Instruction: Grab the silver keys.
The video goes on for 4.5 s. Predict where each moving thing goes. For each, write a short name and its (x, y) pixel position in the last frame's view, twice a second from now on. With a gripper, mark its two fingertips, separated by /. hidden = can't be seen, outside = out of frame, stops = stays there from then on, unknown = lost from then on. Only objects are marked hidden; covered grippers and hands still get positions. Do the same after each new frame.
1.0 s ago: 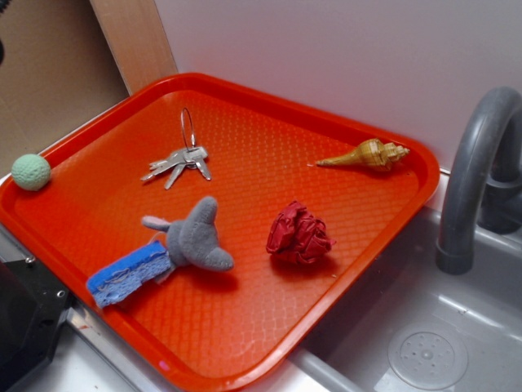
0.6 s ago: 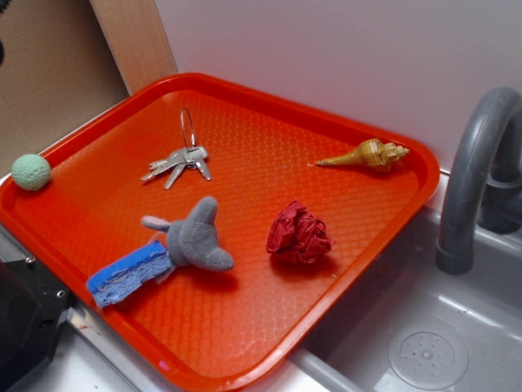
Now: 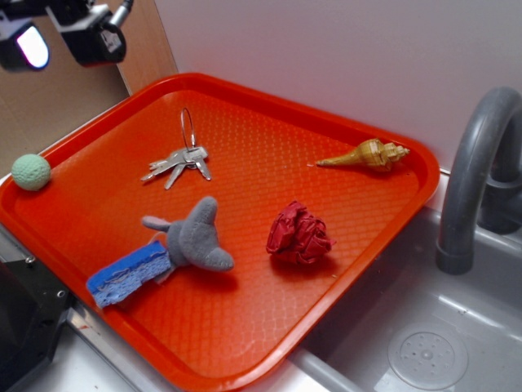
robot's right gripper: (43, 64)/(100, 60) (118, 95)/(178, 83) (160, 116)/(211, 110) (185, 134)/(223, 131) (209, 130)/(225, 129) (188, 87)/(220, 82) (154, 84)/(204, 75) (157, 110)/(207, 105) (177, 126)/(221, 125) (187, 136)/(203, 137)

